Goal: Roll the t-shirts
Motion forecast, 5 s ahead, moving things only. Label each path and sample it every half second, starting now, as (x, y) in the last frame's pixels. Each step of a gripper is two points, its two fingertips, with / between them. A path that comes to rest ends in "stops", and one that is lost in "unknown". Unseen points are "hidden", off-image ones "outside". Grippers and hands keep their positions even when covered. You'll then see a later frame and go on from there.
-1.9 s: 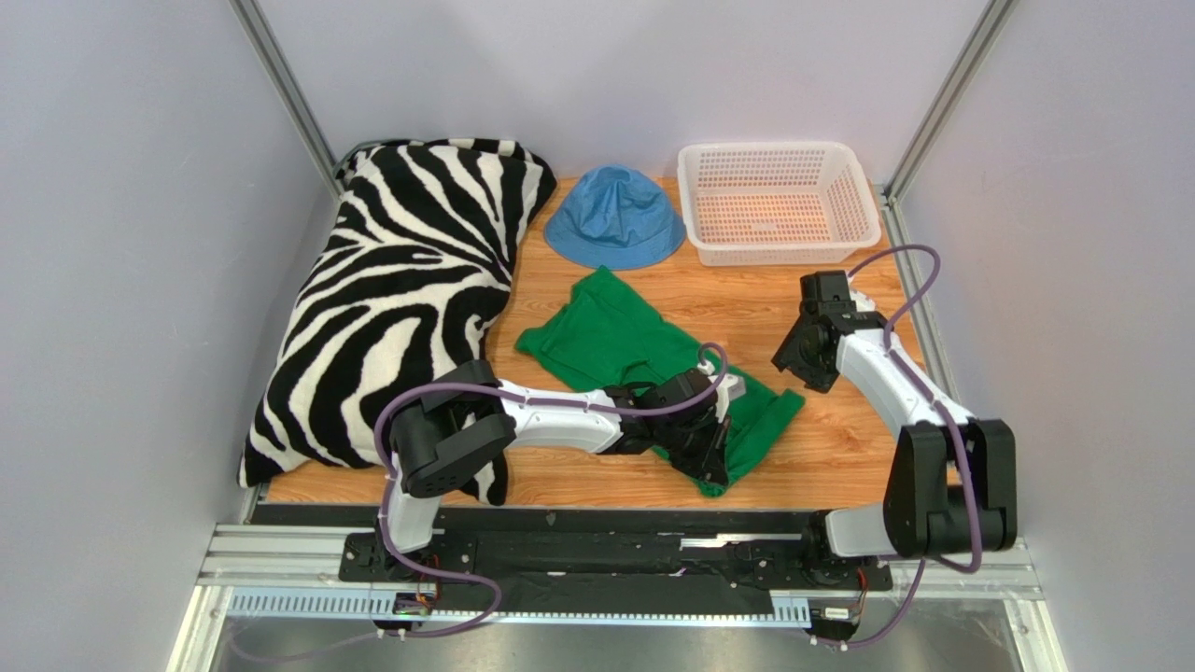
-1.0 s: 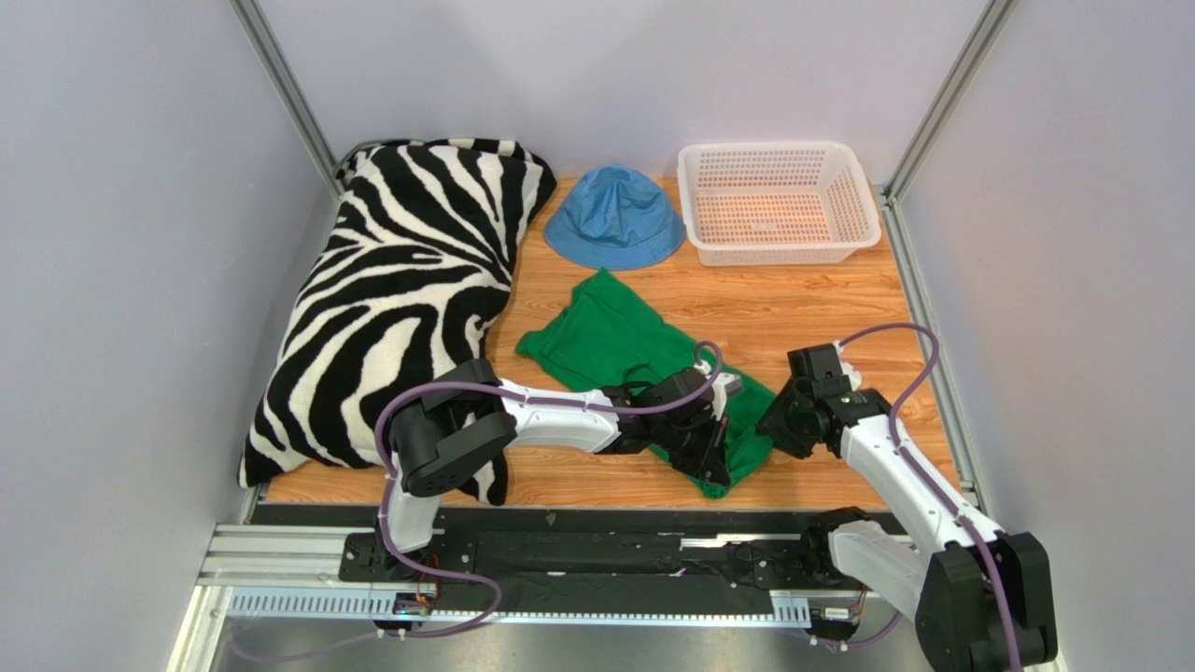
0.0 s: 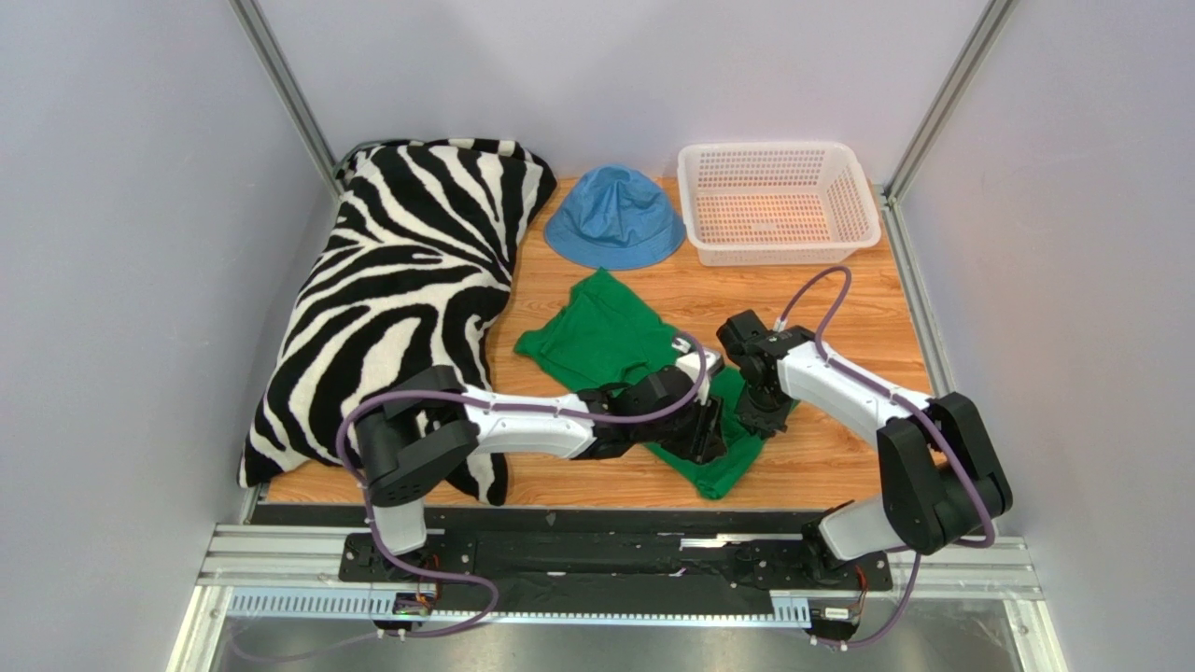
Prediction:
green t-shirt: (650, 381) (653, 379) (652, 377) (650, 376) (637, 368) stops
robot's left gripper: (708, 443)/(726, 452) (734, 446)/(760, 473) (734, 445)/(758, 473) (738, 458)/(744, 466) (721, 457)/(721, 457) (706, 448)/(706, 448) (703, 451)/(703, 451) (703, 452)/(703, 452) (690, 451)/(702, 458) (683, 469)/(701, 482) (684, 471)/(703, 485)
robot's right gripper: (757, 432)/(760, 434) (755, 433)/(759, 435) (752, 433)/(756, 434) (752, 433)/(755, 434) (728, 400)/(766, 418) (728, 389)/(764, 407) (732, 389)/(759, 404) (747, 402)/(749, 404) (760, 406)/(763, 407) stops

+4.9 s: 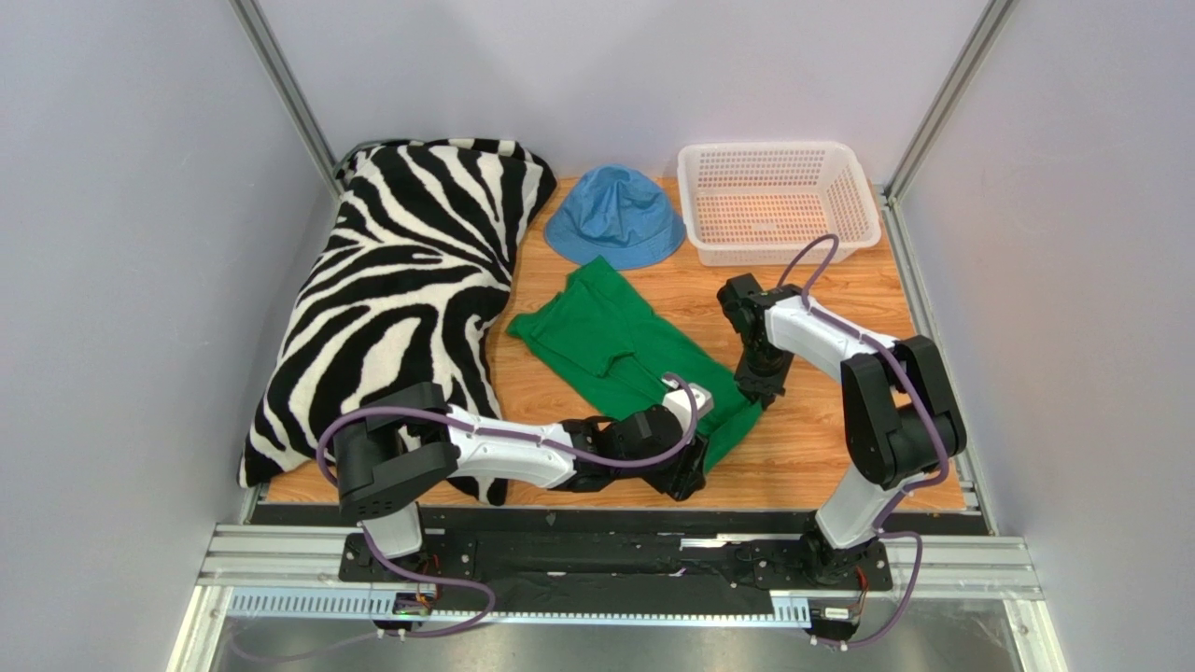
robot's left gripper: (684, 469)/(704, 484) (690, 476)/(695, 479) (689, 479)/(689, 479) (690, 481)/(690, 481) (692, 483)/(692, 483) (692, 483)/(692, 483) (692, 483)/(692, 483) (691, 483)/(691, 483) (675, 482)/(685, 485) (665, 468)/(677, 474) (694, 439)/(707, 446)
robot's right gripper: (761, 404)/(764, 405) (761, 404)/(764, 405) (756, 400)/(766, 404) (740, 377)/(766, 390) (756, 403)/(764, 408) (741, 431)/(744, 432) (733, 426)/(735, 428) (728, 426)/(730, 427) stops

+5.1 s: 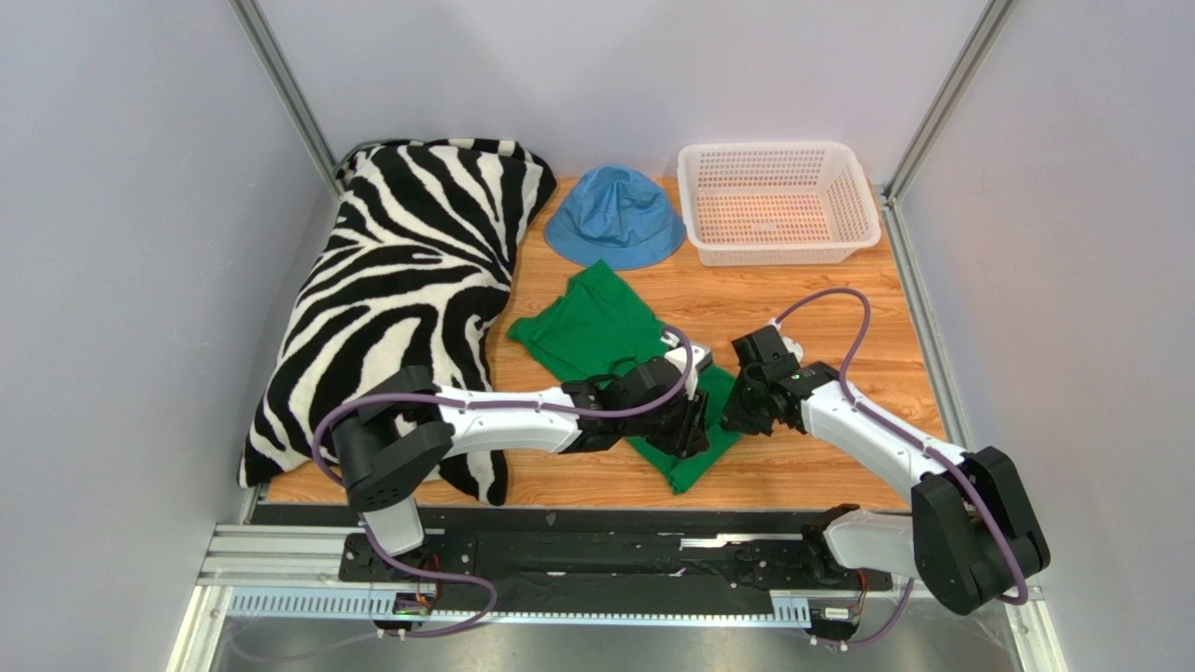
robot's left gripper: (694, 440)/(708, 447) (697, 446)/(702, 449) (699, 451)/(699, 451) (693, 450)/(693, 450) (692, 450)/(692, 450) (692, 449)/(692, 449) (693, 447)/(693, 447) (693, 439)/(710, 454) (702, 445)/(721, 467) (690, 454)/(703, 470) (695, 465)/(695, 465)
robot's right gripper: (724, 423)/(726, 424) (724, 423)/(726, 424) (720, 415)/(725, 417) (728, 393)/(747, 401) (728, 414)/(754, 428) (730, 403)/(753, 419) (741, 408)/(743, 410) (747, 413)/(750, 414) (746, 412)/(749, 414) (745, 412)/(748, 413) (731, 406)/(755, 417)

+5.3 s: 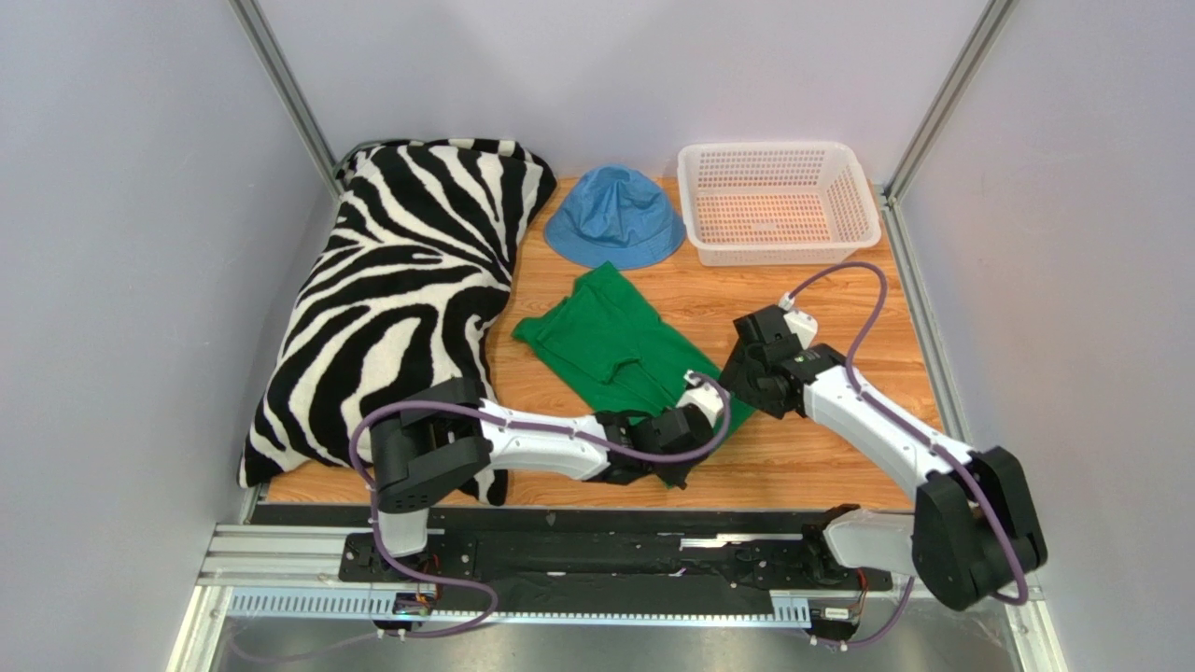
robot's right gripper: (726, 388)/(756, 403) (726, 406)/(754, 421) (725, 405)/(750, 421) (727, 419)/(747, 433) (721, 420)/(740, 435) (722, 420)/(730, 426) stops

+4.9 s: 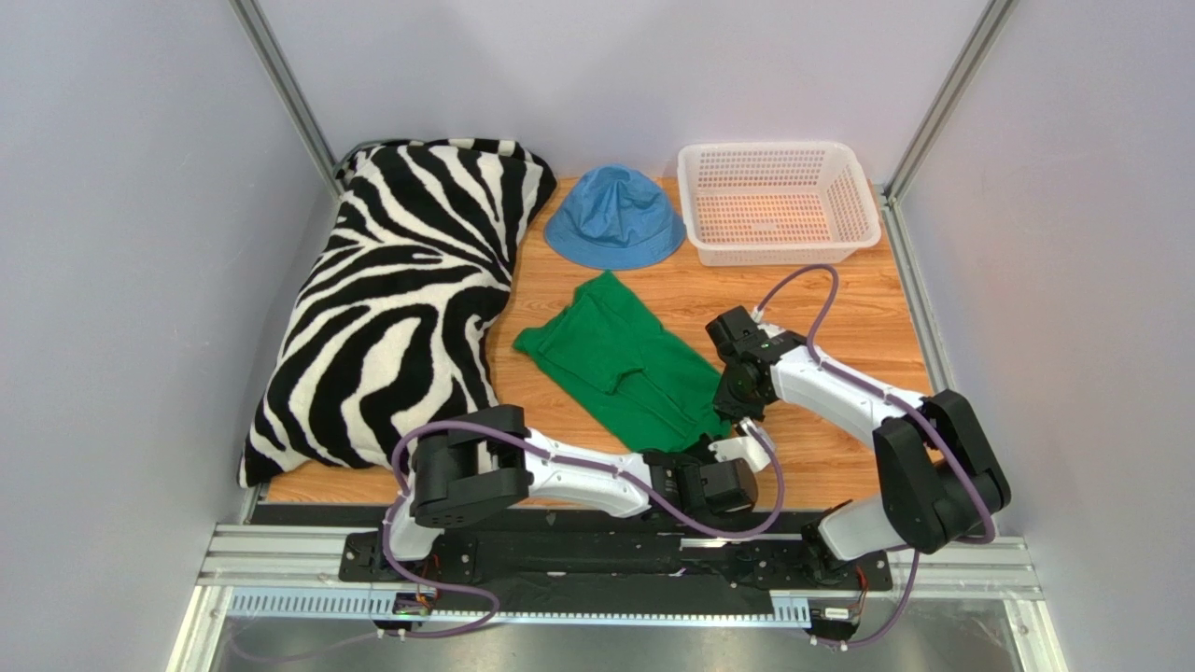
robot's left gripper: (693, 459)/(693, 459) (686, 461)/(686, 461) (686, 469)/(686, 469) (685, 472)/(685, 472) (685, 473)/(685, 473) (671, 463)/(690, 474) (683, 452)/(704, 477) (682, 460)/(684, 463) (666, 461)/(666, 461) (680, 468)/(680, 468) (685, 476)/(685, 476)
robot's right gripper: (725, 417)/(729, 418) (717, 396)/(748, 410) (718, 406)/(749, 422) (718, 415)/(747, 430) (728, 423)/(728, 423) (728, 422)/(728, 422) (728, 422)/(729, 422) (728, 422)/(729, 422) (715, 394)/(755, 414) (709, 415)/(741, 432) (711, 427)/(737, 441)

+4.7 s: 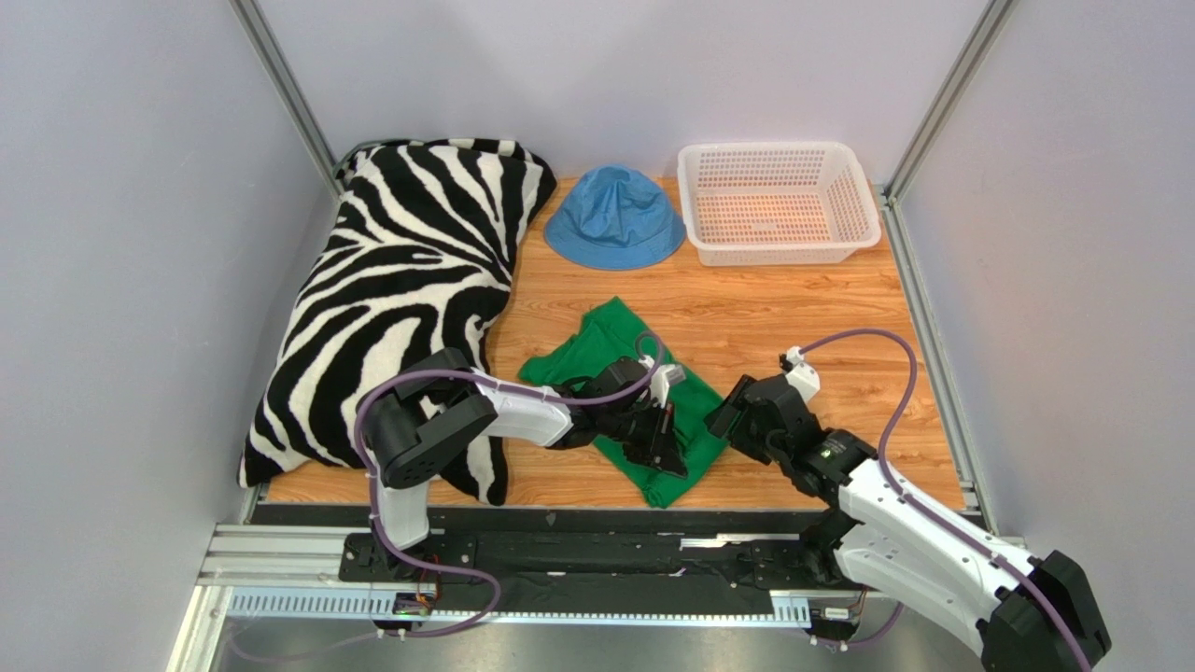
robot's left gripper: (685, 475)/(685, 475) (685, 477)/(685, 477) (683, 475)/(684, 475) (662, 454)/(681, 468) (676, 461)/(693, 482) (675, 465)/(675, 465) (666, 472)/(666, 472) (677, 473)/(677, 473) (678, 475)/(678, 475) (671, 472)/(679, 473) (645, 449)/(659, 455)
robot's right gripper: (708, 420)/(734, 434) (713, 425)/(742, 441) (717, 429)/(717, 429) (717, 428)/(717, 428) (716, 428)/(716, 428) (714, 427)/(718, 429) (701, 394)/(736, 409) (712, 412)/(741, 428) (707, 423)/(733, 436) (714, 417)/(715, 418) (716, 415)/(716, 415)

